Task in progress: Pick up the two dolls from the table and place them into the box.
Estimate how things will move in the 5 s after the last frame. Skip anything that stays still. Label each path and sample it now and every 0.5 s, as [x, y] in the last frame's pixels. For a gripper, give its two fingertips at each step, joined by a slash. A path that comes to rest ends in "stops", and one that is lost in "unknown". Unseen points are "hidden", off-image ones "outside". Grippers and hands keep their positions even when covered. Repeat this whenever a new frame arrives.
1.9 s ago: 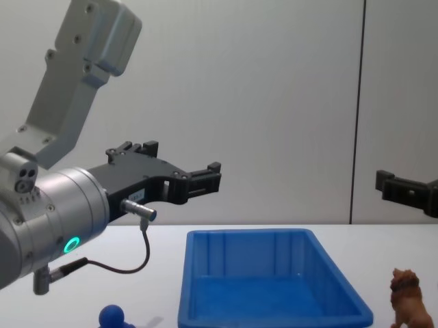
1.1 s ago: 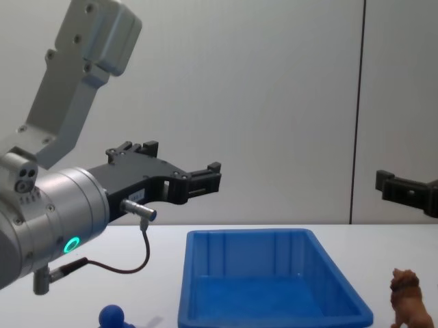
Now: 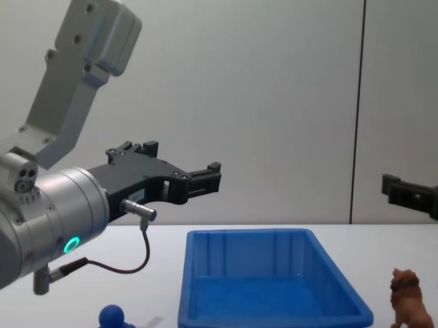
pink toy pig: hidden hidden hidden hidden [437, 290] [436, 263] [395, 271] [344, 291] [293, 310] [283, 314] [283, 314]
right gripper: [387, 184]/[437, 174] [416, 218]/[437, 208] [437, 264]/[437, 253] outside outside outside outside outside [270, 249]/[323, 234] [293, 245]/[352, 230] [356, 241]/[422, 230]

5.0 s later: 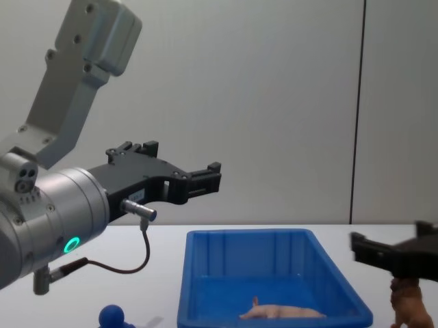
pink toy pig: [283, 314] [283, 314] [283, 314] [283, 314] [283, 314] [283, 314] [281, 316] [273, 323] stops
brown toy lion: [411, 305] [411, 305] [411, 305] [406, 305] [395, 266] [358, 218] [295, 274] [255, 291] [247, 294] stops
left gripper: [152, 148]/[216, 170] [152, 148]/[216, 170] [152, 148]/[216, 170] [152, 148]/[216, 170] [152, 148]/[216, 170] [152, 148]/[216, 170] [152, 148]/[216, 170] [152, 148]/[216, 170] [152, 148]/[216, 170] [138, 156]/[201, 178] [111, 189]/[175, 208]
right gripper: [356, 241]/[422, 230] [398, 273]/[437, 263] [393, 306]/[436, 298] [395, 327]/[430, 322] [391, 290]/[417, 286] [355, 243]/[379, 238] [305, 230]/[341, 220] [310, 232]/[365, 219] [346, 229]/[409, 220] [367, 227]/[431, 221] [372, 227]/[436, 221]

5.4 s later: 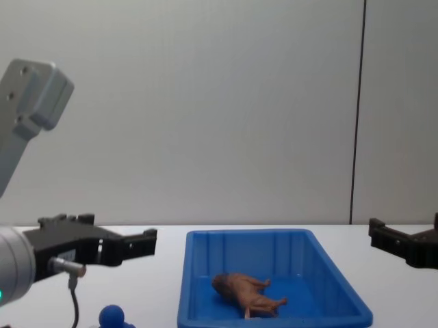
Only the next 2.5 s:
blue toy duck: [115, 324] [116, 324] [117, 325] [119, 323] [139, 278] [178, 220]
left gripper: [88, 220]/[151, 237] [93, 252]/[144, 265] [99, 285]/[137, 294] [106, 307]/[131, 313] [126, 260]/[149, 265] [164, 202]/[186, 207]

